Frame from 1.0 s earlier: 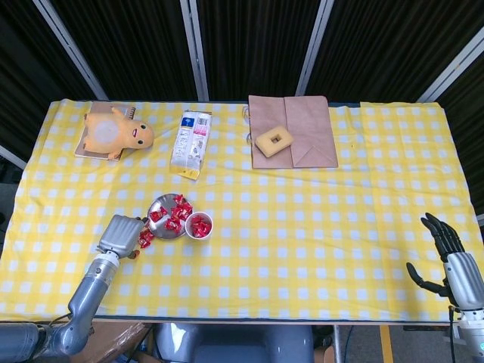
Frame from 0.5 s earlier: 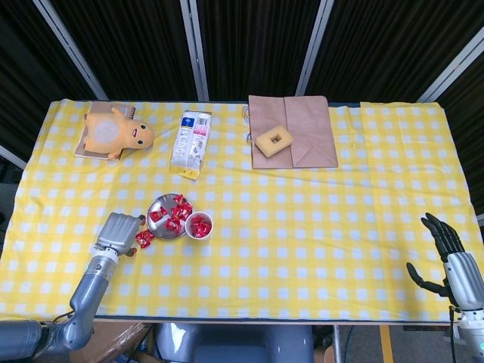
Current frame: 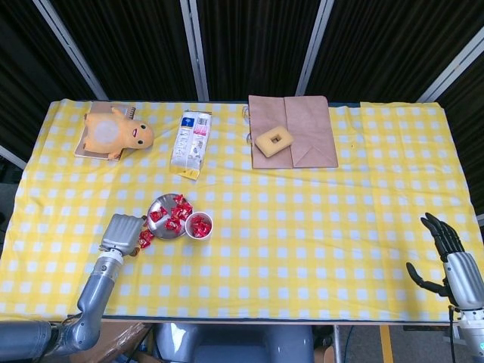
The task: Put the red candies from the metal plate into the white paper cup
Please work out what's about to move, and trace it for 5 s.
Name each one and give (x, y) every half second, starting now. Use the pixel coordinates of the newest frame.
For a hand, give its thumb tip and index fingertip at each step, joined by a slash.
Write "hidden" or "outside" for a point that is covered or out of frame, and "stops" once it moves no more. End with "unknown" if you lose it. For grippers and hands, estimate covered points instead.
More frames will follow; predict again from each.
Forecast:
red wrapped candy: (143, 242) (143, 243) (142, 244) (143, 245) (142, 245) (155, 227) (186, 222) (199, 224) stops
red wrapped candy: (147, 236) (147, 237) (147, 237) (149, 241) (150, 240) (155, 245) hidden hidden (156, 247) stops
left robot hand: (138, 250)/(145, 222) (138, 251)/(147, 224) (137, 250)/(144, 225) (139, 252)/(147, 229) (139, 251)/(145, 230) (154, 234)/(160, 215) (183, 229)/(190, 211) (191, 235)/(201, 211) (175, 235)/(184, 206) (145, 253)/(157, 225) (143, 257)/(154, 233)

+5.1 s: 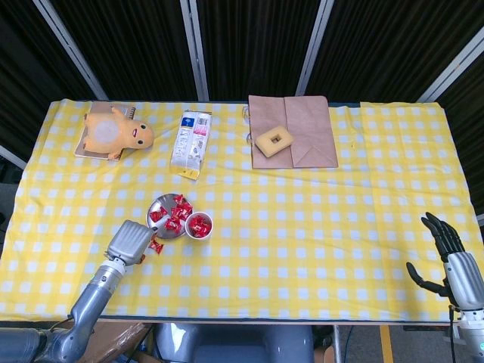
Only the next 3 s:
red wrapped candy: (156, 247) (157, 247) (154, 255) (165, 242) (196, 220) stops
left robot hand: (144, 257)/(155, 234) (149, 259)/(160, 237) (150, 260)/(160, 244) (162, 247)/(170, 230) (192, 226)/(200, 208) (194, 231)/(203, 207) (167, 234)/(175, 202)

